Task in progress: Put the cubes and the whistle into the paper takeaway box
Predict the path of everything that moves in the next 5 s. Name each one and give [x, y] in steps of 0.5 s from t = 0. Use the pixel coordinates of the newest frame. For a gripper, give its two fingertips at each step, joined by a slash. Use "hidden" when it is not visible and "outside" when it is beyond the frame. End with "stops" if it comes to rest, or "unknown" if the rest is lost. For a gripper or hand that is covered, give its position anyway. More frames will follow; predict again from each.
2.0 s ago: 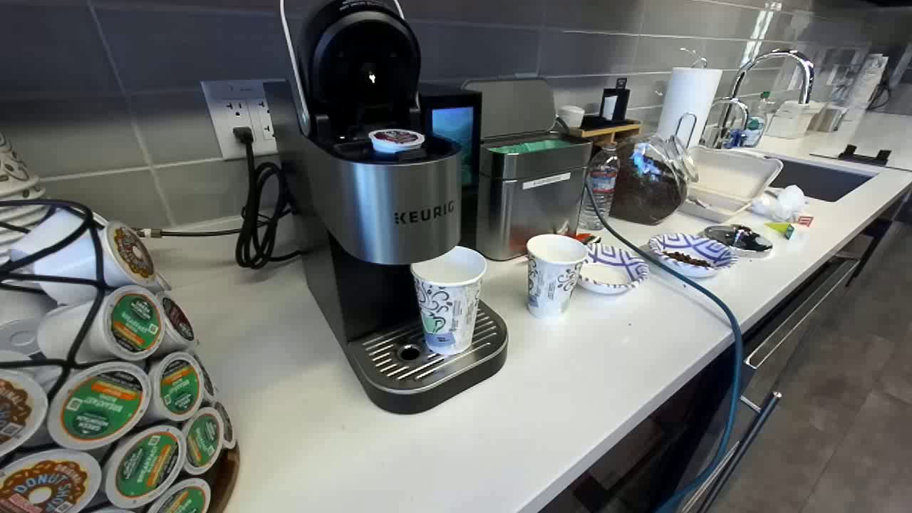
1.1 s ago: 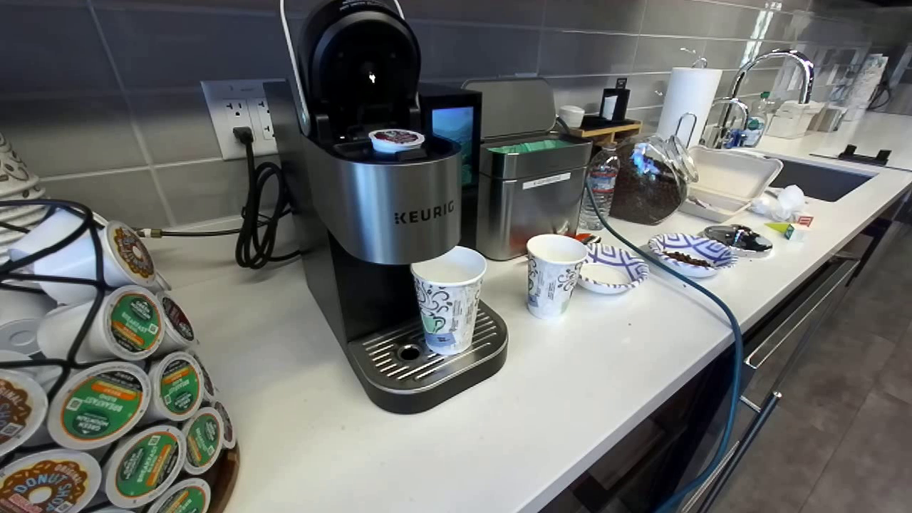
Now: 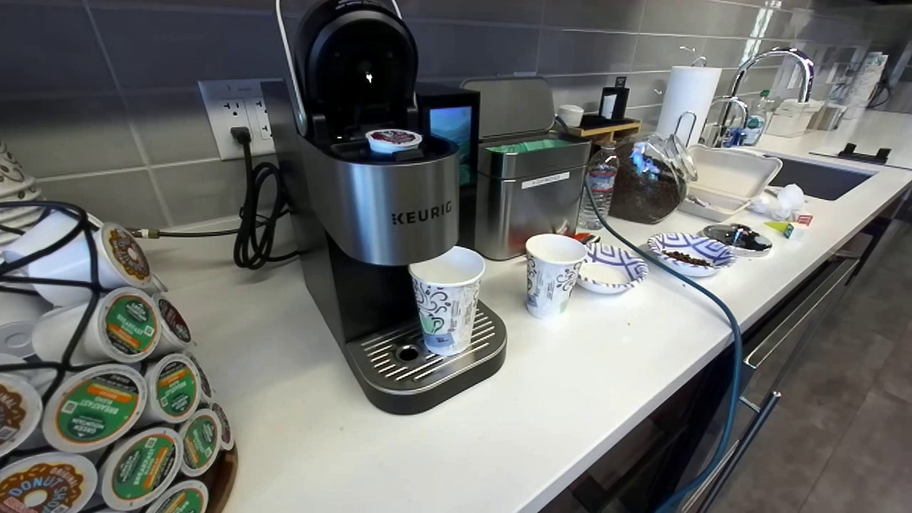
gripper: outside outside outside outside/[873, 170] [911, 170]/[851, 161] [835, 194]/[788, 190] [807, 220]/[765, 215] [820, 229]/[775, 222] [835, 234]/[787, 227] [823, 233]/[795, 230] [811, 223]/[793, 222]

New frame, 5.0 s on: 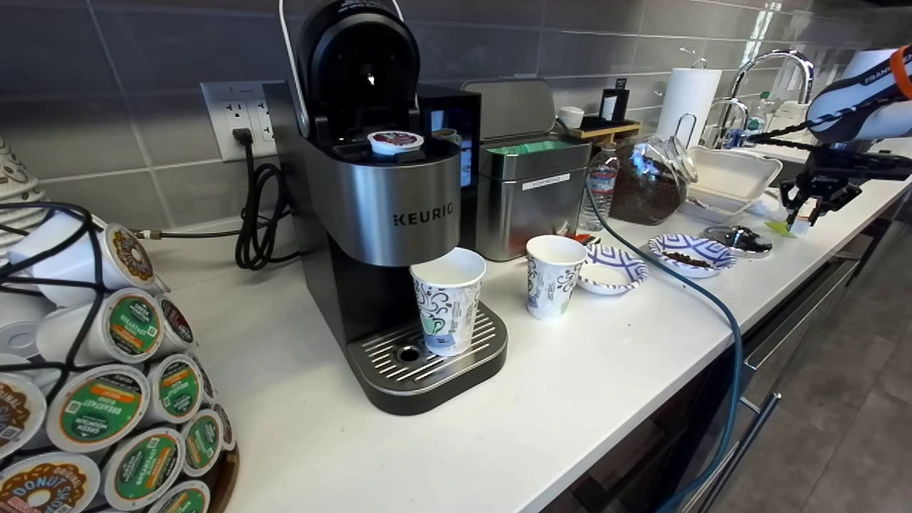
white cube with colored print: [799, 227] [798, 168] [741, 170] [719, 203] [725, 206] stops
gripper: [811, 223]/[793, 222] [810, 163]/[793, 162] [747, 164]/[735, 162] [736, 178]/[715, 172] [774, 163]/[747, 159] [784, 159]/[757, 157] [788, 159]/[761, 159] [830, 189]/[797, 191] [832, 197]/[798, 196] [818, 220]/[784, 220] [807, 229]/[775, 228]

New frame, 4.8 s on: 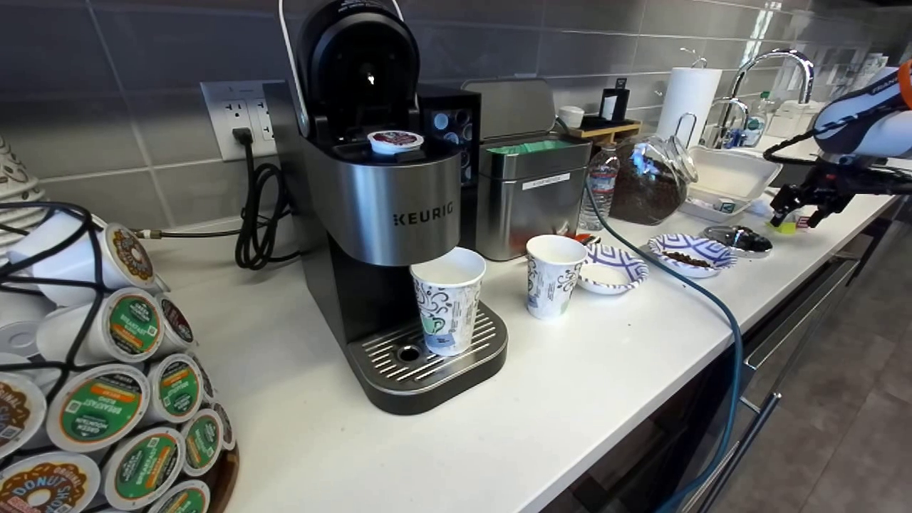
yellow whistle: [781, 225] [783, 216] [785, 207] [771, 199] [722, 193] [714, 195] stops
gripper: [811, 224]/[777, 224] [801, 229]/[779, 229] [791, 223]/[778, 223] [790, 201]/[780, 202] [731, 200]/[723, 203] [724, 195]/[714, 199] [740, 177]/[715, 183] [853, 155]/[814, 166] [865, 203]/[825, 209] [852, 213]/[812, 212] [829, 218]/[795, 216]

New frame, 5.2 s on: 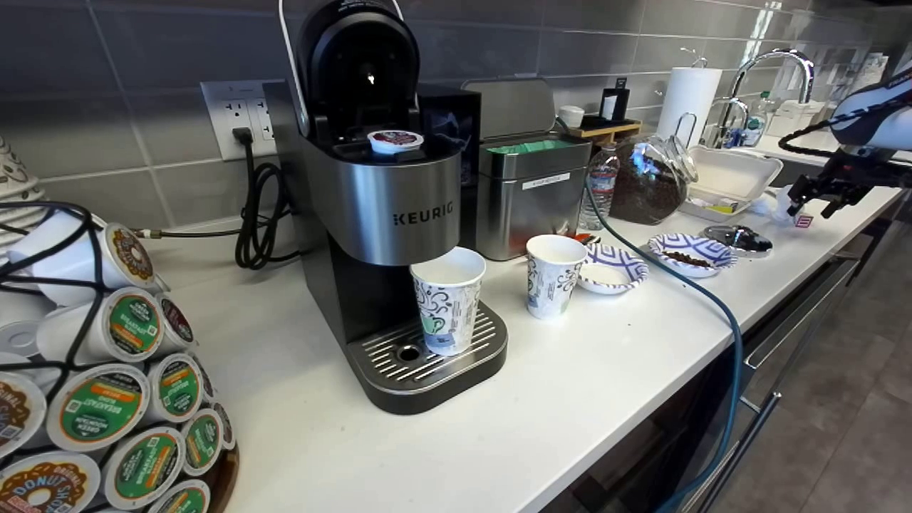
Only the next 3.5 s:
cube with red letter: [804, 221] [813, 215] [848, 192] [821, 178] [742, 201] [740, 203] stops
crumpled white tissue: [778, 204] [783, 206] [800, 209] [824, 214] stops
gripper: [825, 215]/[794, 214] [813, 219]/[799, 219] [874, 185]/[858, 187] [821, 176]/[808, 178] [739, 200]/[730, 202] [718, 189]/[707, 192] [760, 166]/[739, 172] [840, 152]/[831, 156]

